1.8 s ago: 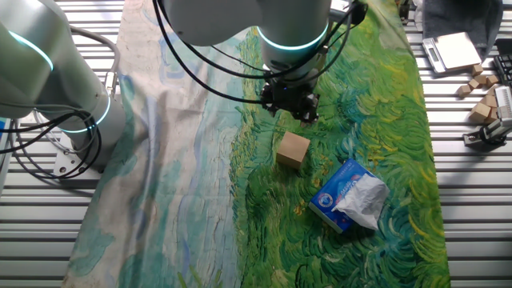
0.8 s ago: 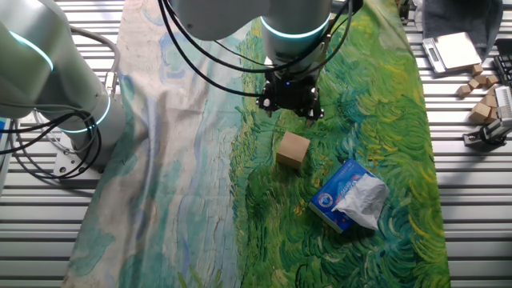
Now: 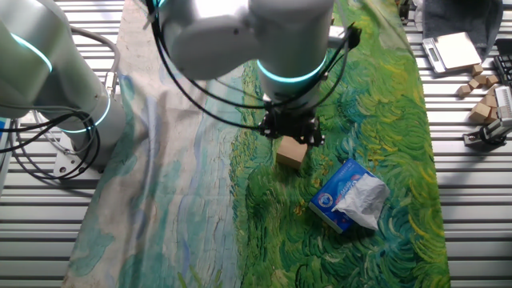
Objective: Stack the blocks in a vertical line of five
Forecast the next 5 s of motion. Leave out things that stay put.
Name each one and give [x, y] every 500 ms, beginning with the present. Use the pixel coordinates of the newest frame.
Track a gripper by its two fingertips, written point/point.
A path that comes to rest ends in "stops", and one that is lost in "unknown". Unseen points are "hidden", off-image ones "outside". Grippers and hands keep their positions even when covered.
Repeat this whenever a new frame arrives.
wooden cube block: [293, 150] [293, 150] [292, 151] [293, 149] [293, 139] [288, 120] [279, 96] [271, 74] [264, 58] [263, 51] [264, 48]
gripper: [274, 140]/[307, 148] [277, 144]/[310, 152] [277, 145]/[308, 154] [283, 146]/[306, 155] [283, 134]/[306, 147] [278, 109]/[301, 126] [272, 86]/[293, 105] [264, 61]/[284, 83] [258, 46]/[278, 69] [254, 34]/[275, 55] [256, 34]/[278, 53]

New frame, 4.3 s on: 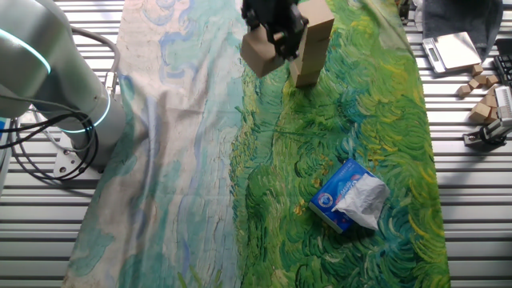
wooden cube block: [262, 52] [263, 49] [264, 47] [262, 46] [268, 38] [275, 28] [276, 17] [279, 8] stops
gripper: [254, 36]/[275, 57] [256, 33]/[278, 54] [252, 35]/[277, 53] [252, 36]/[277, 52] [253, 35]/[279, 52] [263, 18]/[288, 35] [265, 7]/[290, 22] outside/[294, 11] outside/[292, 12] outside/[289, 14] outside/[287, 15]

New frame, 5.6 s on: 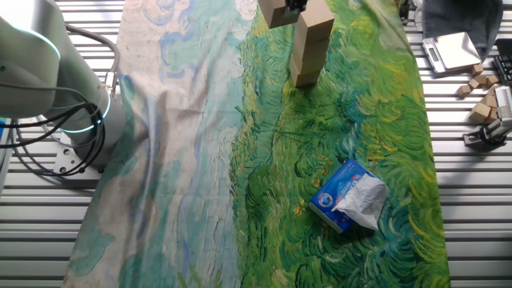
wooden cube block: [279, 6] [293, 3] [306, 0] [317, 0] [324, 0] [321, 1] [317, 3] stops
gripper: outside/[288, 14] outside/[290, 14] outside/[316, 3] outside/[328, 2] outside/[333, 5] outside/[331, 5] outside/[325, 9] stops

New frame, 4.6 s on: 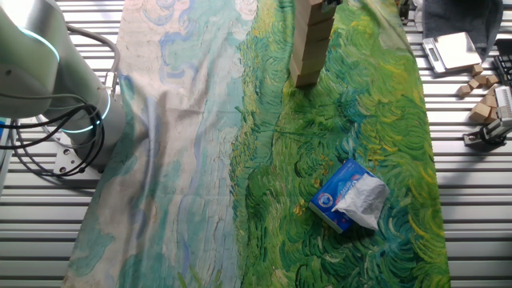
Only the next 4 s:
gripper: outside/[325, 10] outside/[325, 10] outside/[326, 11] outside/[326, 11] outside/[326, 11] outside/[327, 12] outside/[329, 8] outside outside

